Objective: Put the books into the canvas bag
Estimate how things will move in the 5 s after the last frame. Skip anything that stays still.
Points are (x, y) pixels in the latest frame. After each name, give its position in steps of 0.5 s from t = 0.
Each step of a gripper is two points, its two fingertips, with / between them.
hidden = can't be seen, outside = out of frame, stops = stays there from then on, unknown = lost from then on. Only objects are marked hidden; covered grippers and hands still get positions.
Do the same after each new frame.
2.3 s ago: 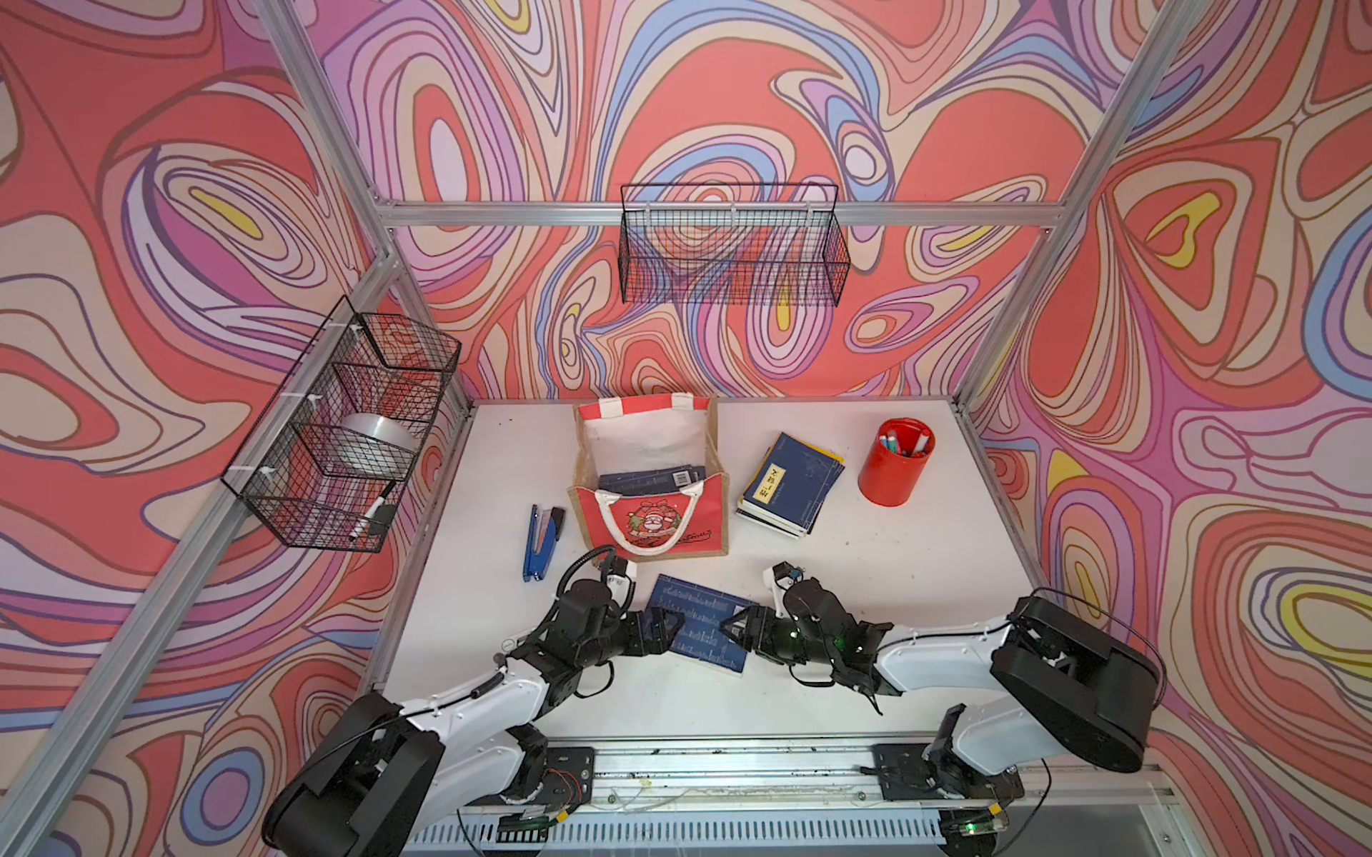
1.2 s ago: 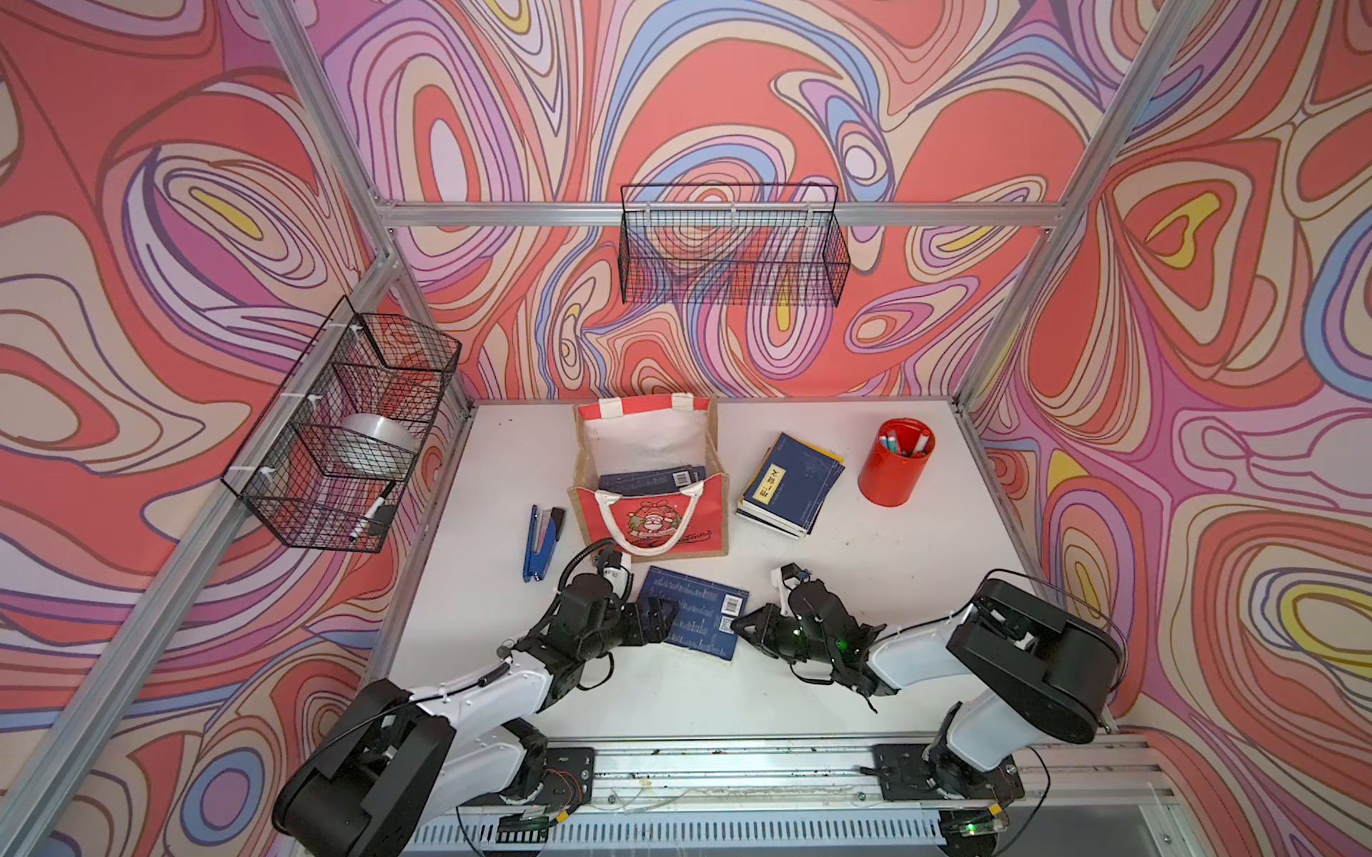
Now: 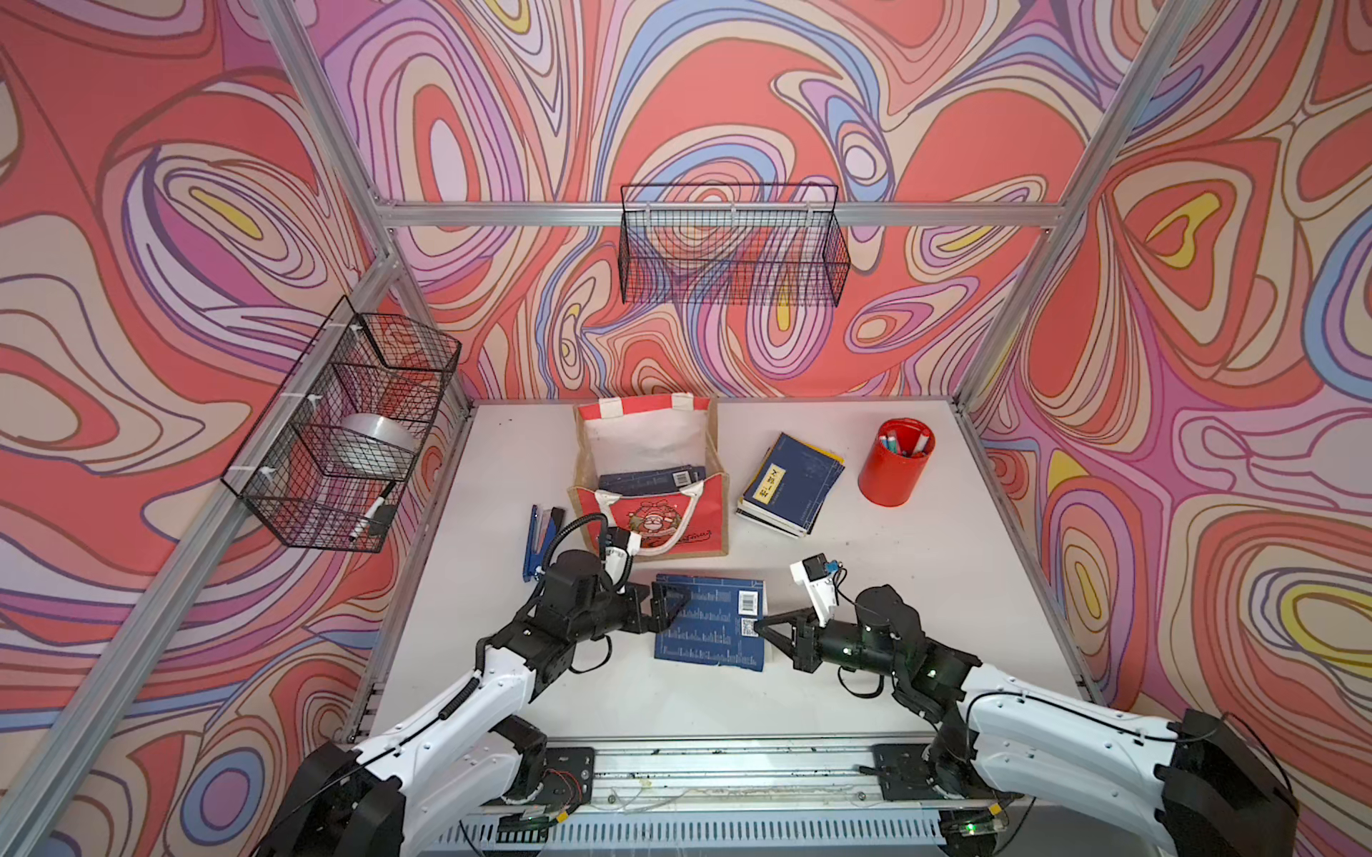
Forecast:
blue book with QR codes: (710, 621) (716, 630) (720, 604) (727, 595) (707, 521) (680, 472) (653, 451) (650, 445) (665, 465) (658, 479) (654, 486)
robot's left gripper: (650, 591)/(688, 594) (672, 581)/(701, 592) (700, 582)/(707, 592) (703, 588)/(704, 591) (697, 541)/(700, 542) (614, 431)/(620, 431) (607, 428)/(612, 427) (632, 439)/(637, 437) (669, 456)/(673, 455) (646, 460)/(677, 453) (596, 402)/(652, 397)
robot's right gripper: (756, 625)/(757, 624) (763, 632)/(764, 630) (776, 604)/(777, 602) (788, 584)/(790, 582) (782, 568)/(802, 555) (731, 488)/(777, 474) (696, 452)/(740, 440) (719, 441)/(721, 440) (721, 445)/(722, 445) (717, 446)/(718, 445) (739, 419)/(774, 415)

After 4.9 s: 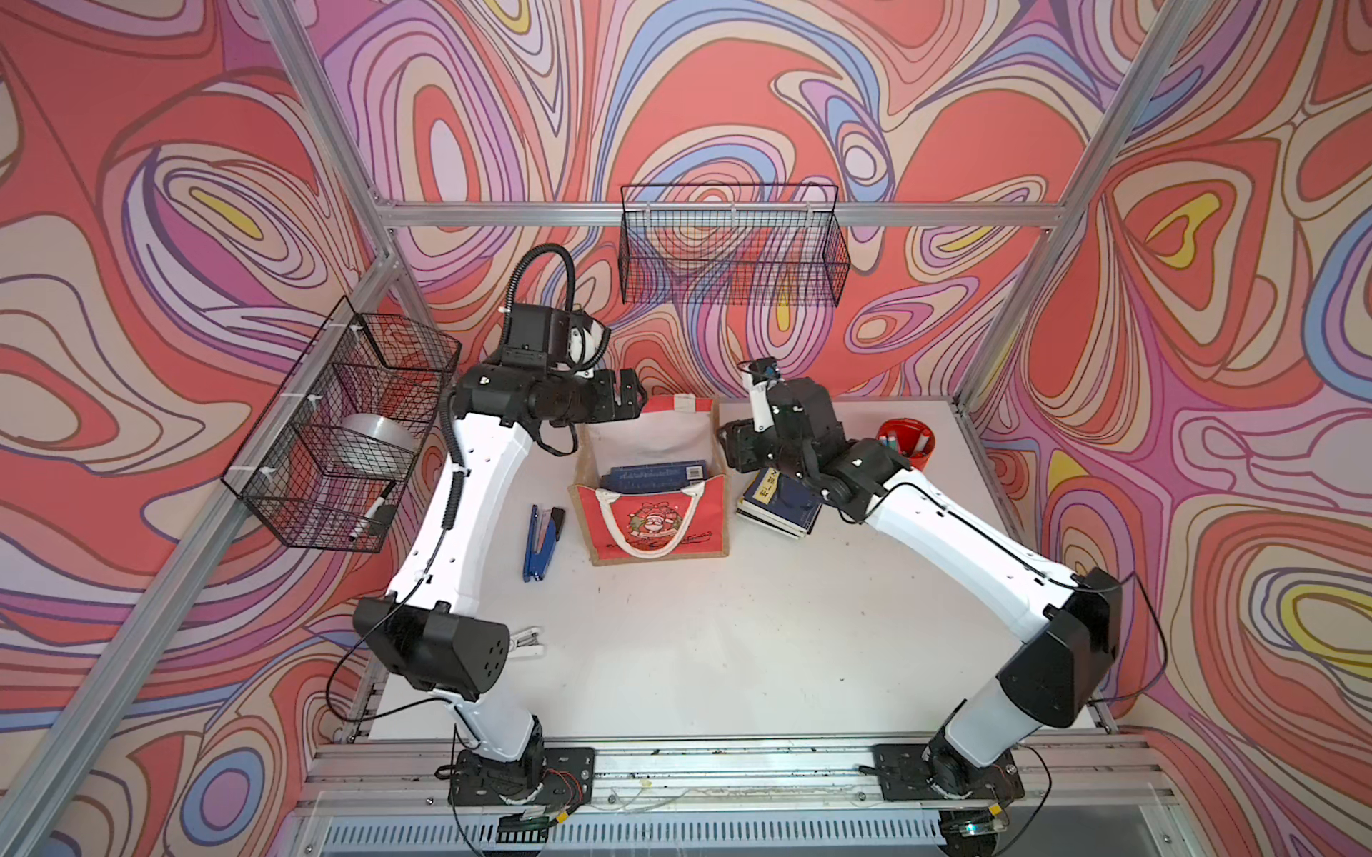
blue book with yellow label: (791, 482) (791, 482) (791, 484) (791, 512) (783, 556) (781, 603) (779, 613) (776, 613) (764, 618) (744, 623) (744, 631)
blue book with yellow label: (791, 486) (791, 486) (791, 486) (791, 514) (783, 558) (779, 605) stops
yellow illustrated book: (791, 488) (791, 488) (791, 488) (794, 512) (789, 554) (784, 598) stops
blue book with yellow label: (789, 491) (789, 491) (789, 491) (787, 508) (783, 532) stops
robot's left gripper: (594, 404)/(647, 398) (656, 483)/(707, 490) (642, 504)/(693, 513) (648, 507)/(698, 514) (658, 518)/(705, 525) (711, 597)/(753, 611) (714, 587)/(757, 601) (718, 586)/(759, 599) (705, 597)/(746, 608) (694, 599)/(729, 604) (702, 614)/(704, 615)
robot's right gripper: (719, 431)/(751, 424) (802, 431)/(844, 440) (771, 431)/(812, 439) (776, 464)/(819, 468) (783, 509)/(828, 510) (815, 552)/(867, 555) (811, 608)/(859, 616) (788, 624)/(829, 634) (771, 613)/(811, 623) (759, 605)/(795, 611) (758, 607)/(794, 612)

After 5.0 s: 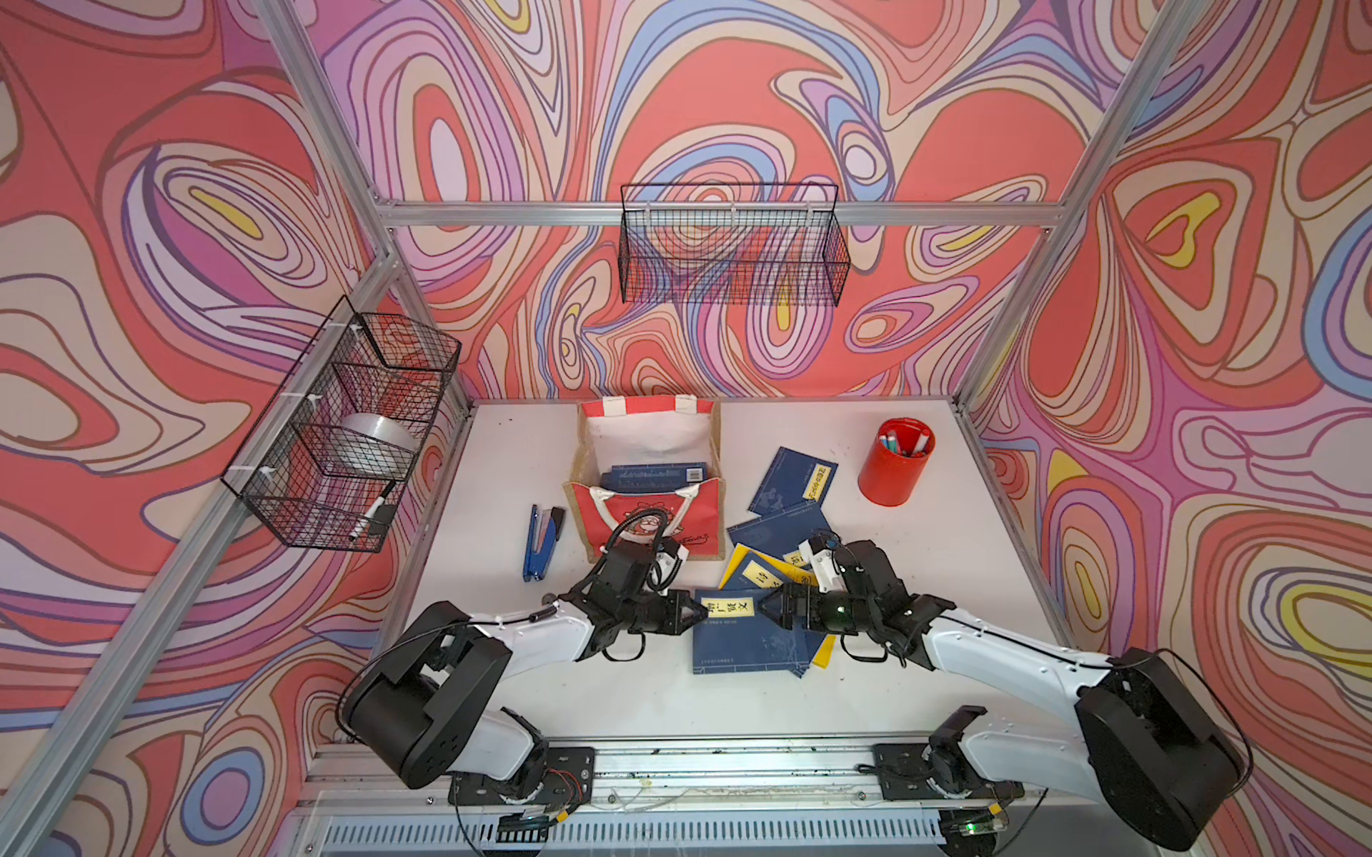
blue book with yellow label: (744, 632) (738, 566) (710, 516) (646, 449) (655, 444) (663, 462) (658, 475) stops
robot's left gripper: (703, 614)/(704, 614) (702, 554)/(705, 555) (660, 498)/(664, 500) (602, 436)/(607, 437) (621, 424)/(625, 425) (643, 444)/(647, 445) (631, 445)/(654, 449) (623, 419)/(674, 436) (718, 585)/(756, 621) (720, 596)/(763, 623) (713, 575)/(755, 593)
robot's right gripper: (758, 607)/(794, 612) (763, 604)/(800, 606) (766, 559)/(800, 551) (728, 459)/(769, 454) (705, 456)/(752, 448) (714, 456)/(763, 448) (713, 454)/(762, 445) (753, 483)/(805, 474) (812, 608)/(867, 612) (794, 633)/(844, 642) (775, 621)/(822, 630)

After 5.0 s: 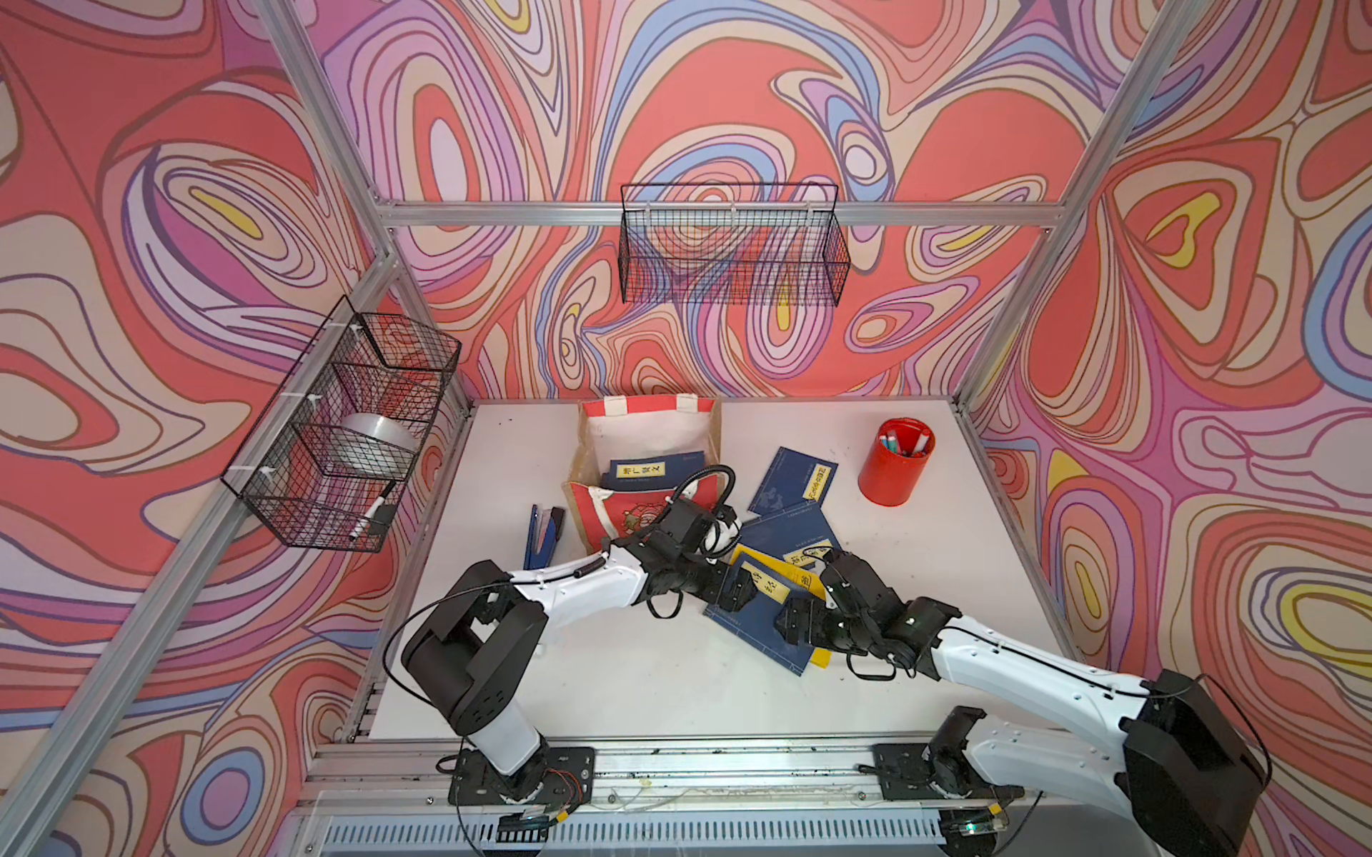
blue book with yellow label: (767, 617) (759, 617) (755, 621) (747, 571) (740, 521) (681, 467) (652, 446) (660, 457) (660, 470) stops
robot's left gripper: (713, 575)/(755, 594) (711, 589)/(752, 606) (713, 605)/(729, 609) (717, 586)/(720, 588) (699, 508)/(702, 511) (609, 422)/(614, 424) (621, 436)/(625, 437) (645, 449)/(649, 450) (628, 459)/(653, 460) (621, 426)/(669, 437) (698, 587)/(732, 616)
robot's right gripper: (776, 622)/(823, 631) (769, 619)/(815, 627) (766, 619)/(811, 626) (766, 612)/(811, 619) (781, 502)/(822, 506) (758, 491)/(797, 489) (755, 486)/(794, 482) (750, 495)/(783, 484) (746, 499)/(779, 485) (769, 553)/(809, 545) (802, 613)/(850, 621)

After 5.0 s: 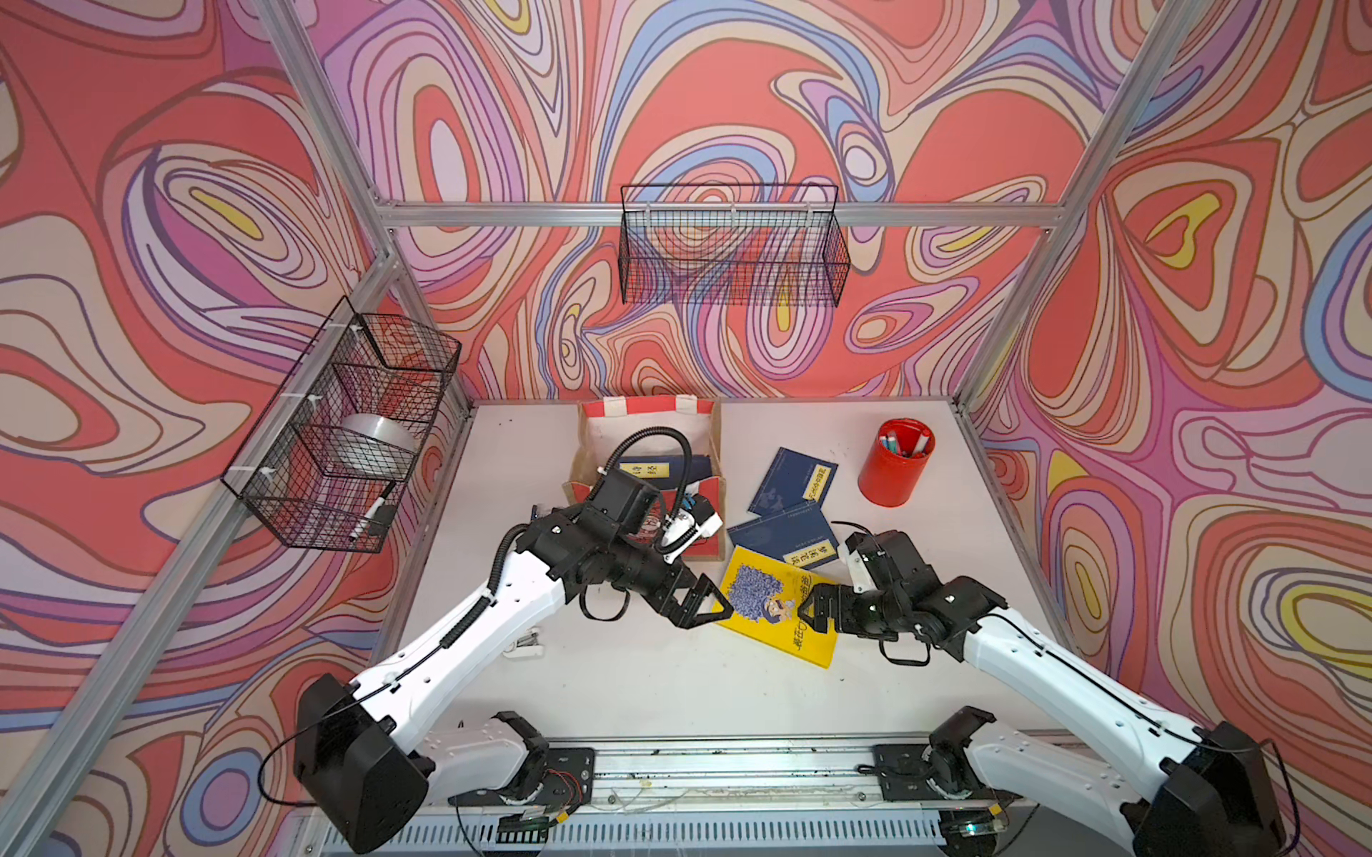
yellow illustrated book: (780, 606) (780, 606) (776, 610) (770, 613) (770, 614) (770, 615) (759, 553) (692, 445) (684, 406) (698, 430) (684, 427)
robot's left gripper: (695, 582)/(729, 611) (717, 597)/(756, 615) (726, 578)/(764, 596) (724, 567)/(761, 583) (728, 572)/(754, 581) (736, 590)/(739, 591) (731, 528)/(735, 530) (644, 419)/(648, 420) (634, 386)/(637, 386) (651, 415)/(653, 415) (622, 417)/(626, 418)
robot's right gripper: (800, 611)/(848, 618) (805, 624)/(851, 639) (801, 612)/(844, 629) (795, 603)/(836, 619) (791, 596)/(830, 612) (788, 592)/(826, 608) (815, 554)/(856, 567) (793, 524)/(832, 521) (771, 503)/(791, 495) (785, 437)/(756, 444) (789, 469)/(775, 473)

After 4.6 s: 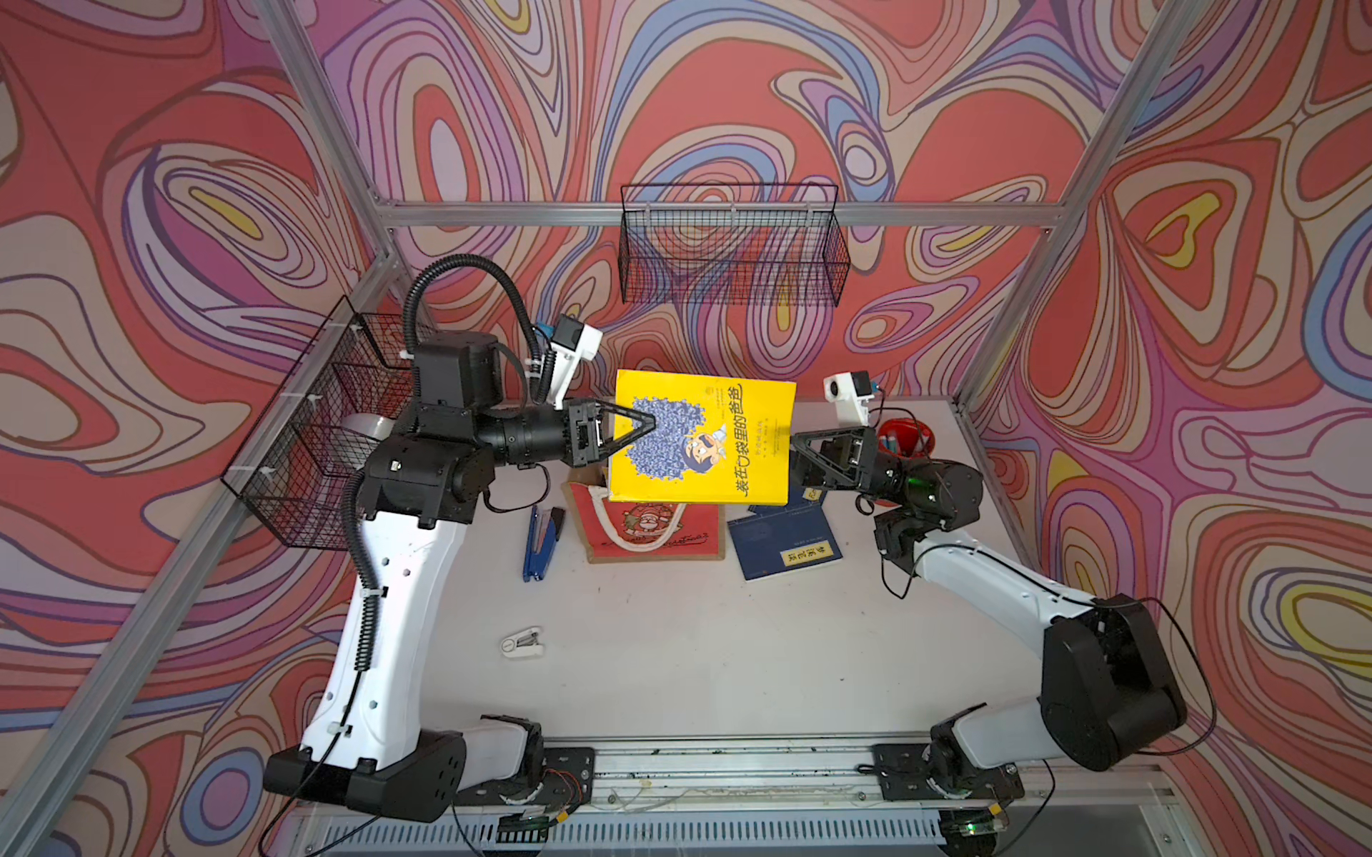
yellow illustrated book: (701, 439) (678, 422) (679, 427) (688, 437) (667, 403) (652, 422) (647, 451) (645, 463) (652, 476) stops
robot's left gripper: (650, 422)/(653, 423) (613, 412)/(617, 413) (629, 415)/(632, 417) (637, 430)/(640, 432) (601, 414)/(641, 427) (530, 423)/(587, 420) (539, 444)/(593, 439) (553, 439)/(603, 437) (657, 489)/(699, 510) (739, 568)/(782, 589) (750, 569)/(795, 579)
robot's right gripper: (794, 438)/(759, 445) (784, 477)/(772, 482) (764, 450)/(735, 465) (778, 438)/(741, 447) (726, 428)/(725, 430) (687, 434)/(691, 436) (649, 440)/(655, 442) (655, 449)/(682, 458) (749, 417)/(790, 429) (822, 516)/(866, 535) (811, 507)/(846, 524)

